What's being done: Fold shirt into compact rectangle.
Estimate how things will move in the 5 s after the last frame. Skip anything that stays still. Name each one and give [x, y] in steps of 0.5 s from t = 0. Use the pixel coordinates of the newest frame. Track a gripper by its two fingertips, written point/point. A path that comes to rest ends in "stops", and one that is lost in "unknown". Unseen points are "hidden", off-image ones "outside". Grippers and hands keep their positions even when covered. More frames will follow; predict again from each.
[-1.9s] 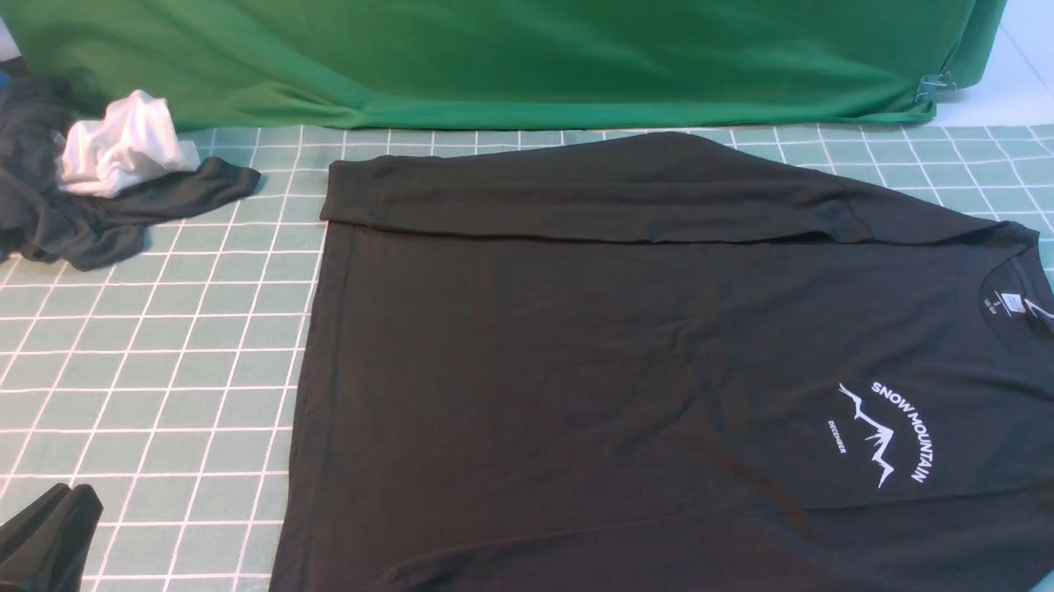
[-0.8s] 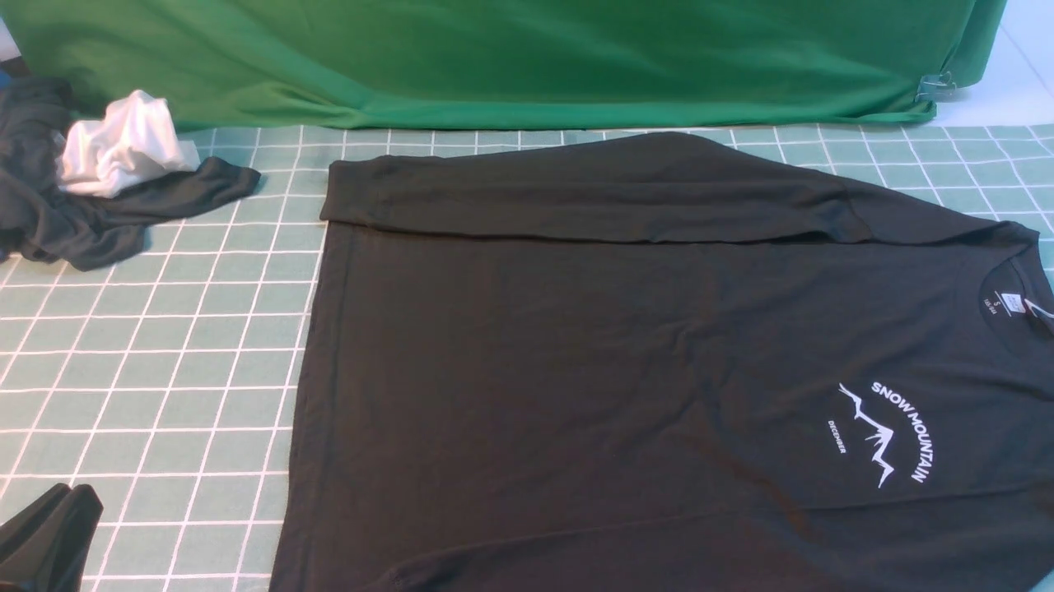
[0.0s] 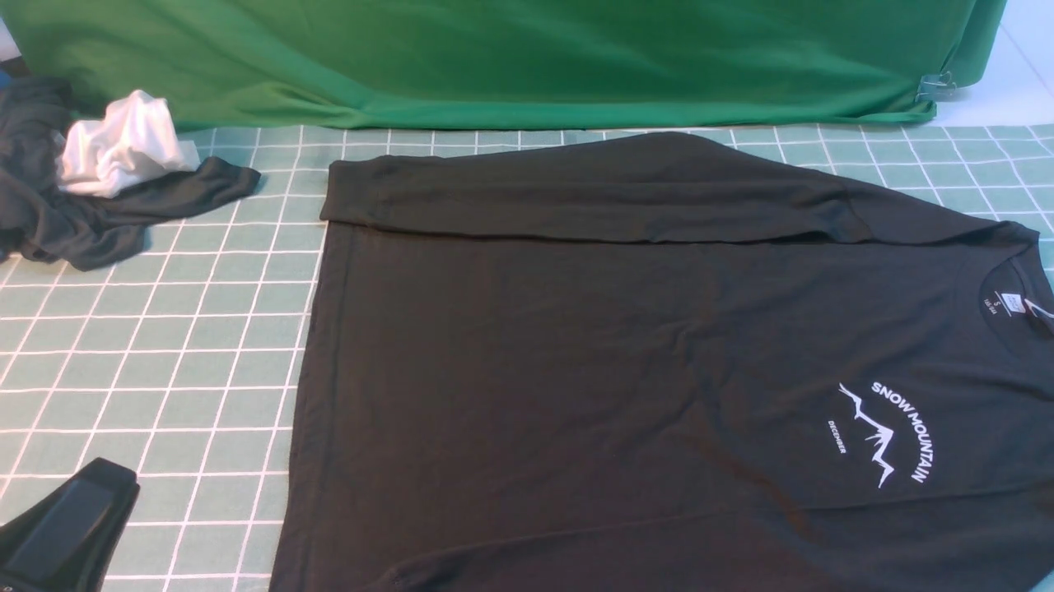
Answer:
dark long-sleeve shirt: [672, 388] [672, 388] [672, 388] [672, 388] [672, 388] [672, 388] [672, 388] [672, 388] [667, 382] [655, 372] [653, 369]
robot's left gripper: [115, 482]/[115, 479] outside [319, 557]/[324, 555] outside outside outside outside [348, 583]/[350, 583] [385, 397]/[387, 396] [358, 330]/[360, 330] [356, 254]/[388, 244]

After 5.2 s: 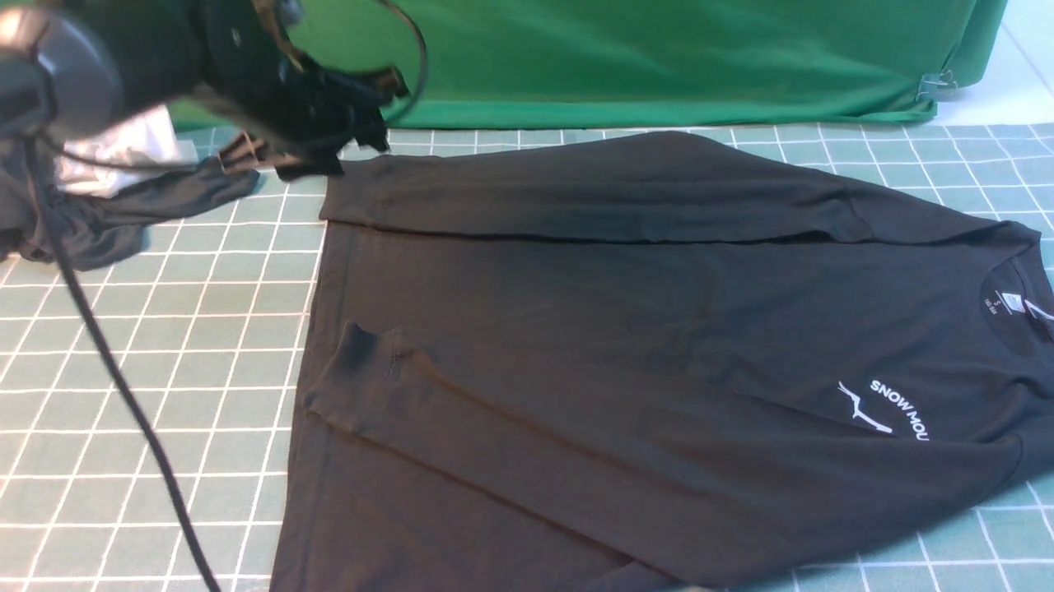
robot's left gripper: [342, 163]/[379, 144] [329, 211]/[361, 195] [318, 208]/[351, 195] [332, 208]/[363, 193] [340, 172]/[343, 171] [338, 179]/[341, 177] [332, 208]/[353, 200] [330, 194]/[351, 186] [338, 177]/[339, 176] [340, 176]/[342, 176] [316, 389]/[320, 388]

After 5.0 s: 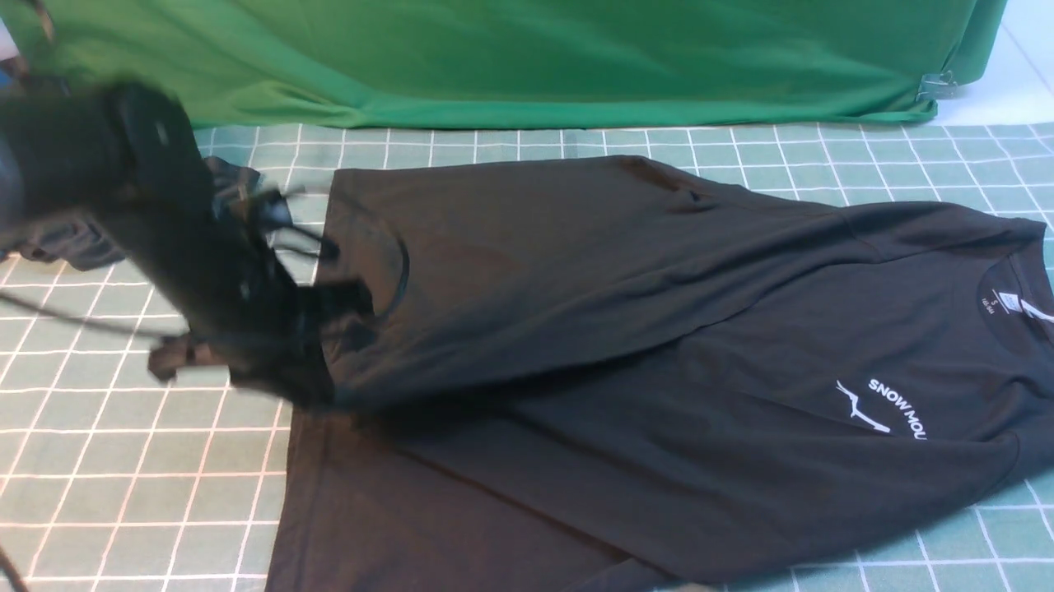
dark long-sleeve shirt: [649, 377] [649, 377] [649, 377] [649, 377] [649, 377] [649, 377] [649, 377] [649, 377] [649, 377] [654, 391] [665, 424]
robot's left gripper: [316, 389]/[320, 388] [249, 406]/[312, 393] outside outside outside [244, 590]/[246, 590] [246, 569]/[248, 568] [245, 568]/[247, 568] [246, 567]/[248, 567] [241, 565]/[243, 565] outside
robot's right gripper: outside outside outside outside outside [928, 494]/[964, 453] [823, 586]/[847, 503] [804, 570]/[823, 497] [803, 587]/[819, 523] [816, 552]/[818, 545] outside

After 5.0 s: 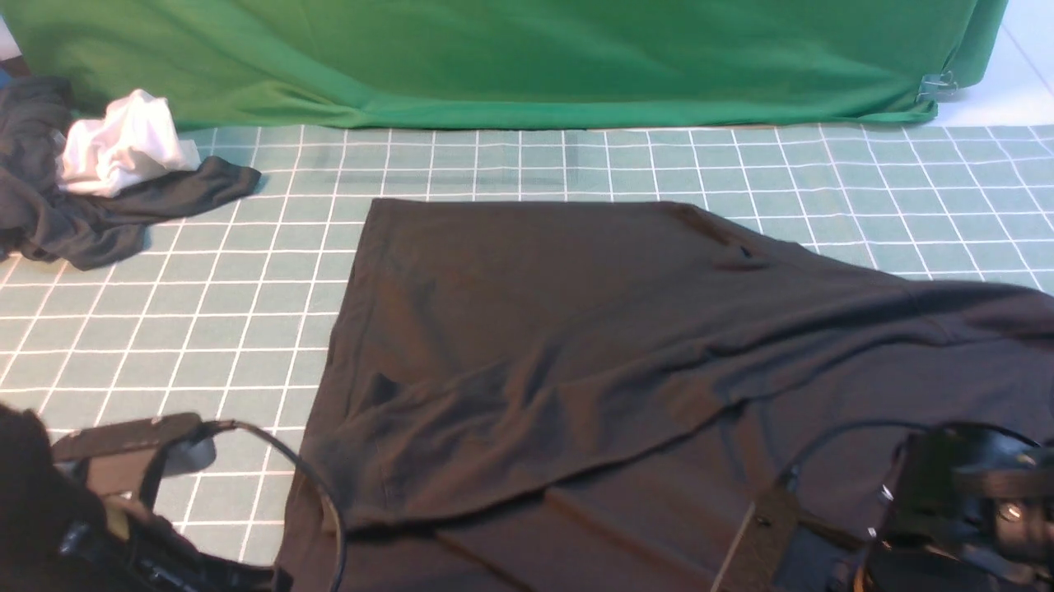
dark long-sleeve shirt: [665, 424] [665, 427] [665, 417] [665, 416] [665, 416] [665, 416] [665, 413] [663, 388] [669, 363] [671, 345] [677, 326]
robot's left gripper: outside [250, 449]/[252, 449] [286, 499]/[288, 499] outside outside outside outside [316, 401]/[318, 400] [310, 226]/[312, 225] [364, 186]/[366, 185] [371, 193]/[372, 193]
robot's right gripper: outside [866, 581]/[870, 576] [871, 486]/[875, 482] [869, 485]/[873, 480] [867, 482]/[871, 477] [859, 474]/[863, 470] [858, 474]/[862, 470] [842, 446]/[846, 442] [817, 373]/[821, 370] [788, 277]/[793, 275] [756, 243]/[772, 236]

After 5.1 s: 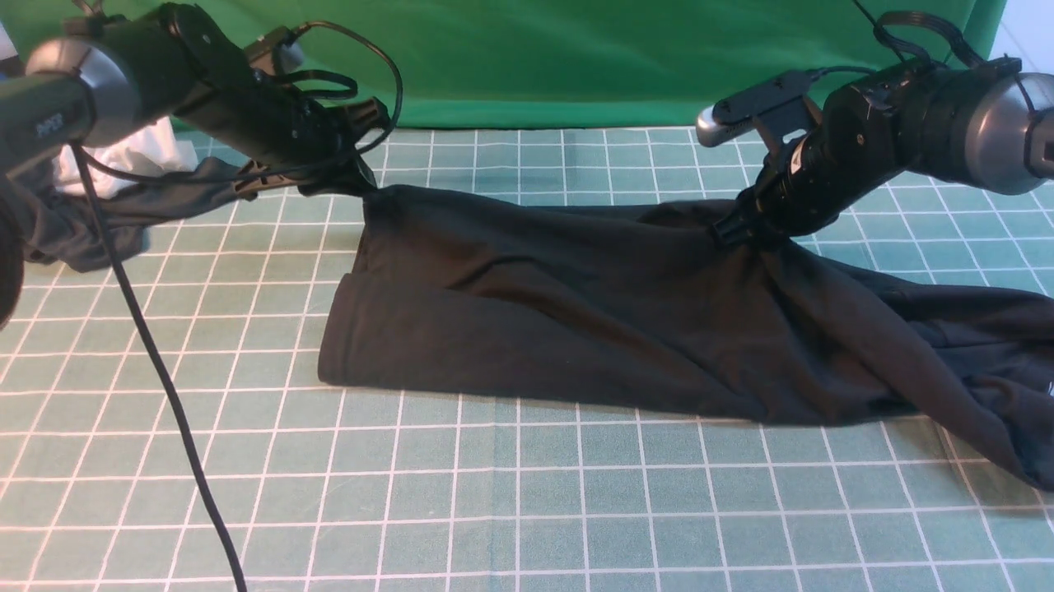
robot's left gripper: [366, 185]/[367, 185] [346, 171]/[347, 170] [334, 131]/[341, 128] [296, 236]/[330, 224] [320, 332]/[356, 327] [317, 338]/[353, 333] [317, 338]/[353, 333] [321, 344]/[357, 339] [315, 331]/[352, 325] [297, 392]/[335, 385] [323, 382]/[355, 374]
robot's right gripper: [750, 237]/[769, 227] [736, 209]/[759, 198] [750, 135]/[775, 122] [822, 145]/[823, 145] [931, 293]/[933, 292] [958, 452]/[1000, 430] [965, 458]/[985, 446] outside outside outside outside

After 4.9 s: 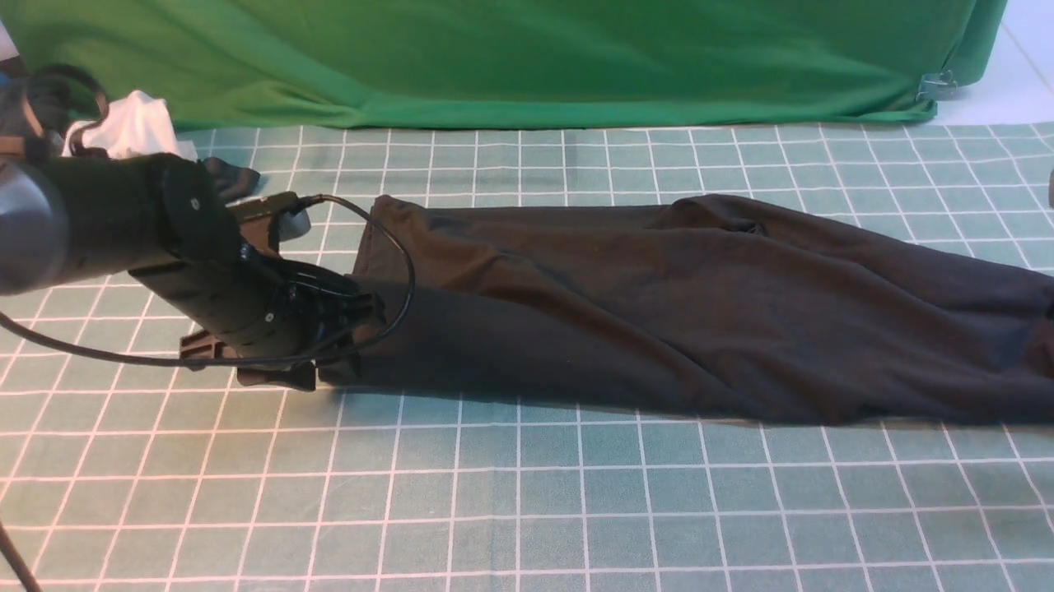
dark long-sleeve shirt: [680, 312] [680, 312] [699, 318] [720, 324] [720, 324] [720, 324] [715, 339] [690, 405] [668, 435] stops
robot's left gripper: [318, 378]/[353, 370] [340, 383]/[341, 383] [333, 389]/[334, 389] [340, 393]/[346, 392] [368, 383]/[423, 371] [370, 388]/[421, 381] [398, 389]/[400, 389] [349, 513]/[351, 513] [304, 518]/[320, 518] [284, 370]/[355, 369] [299, 345]/[371, 341]

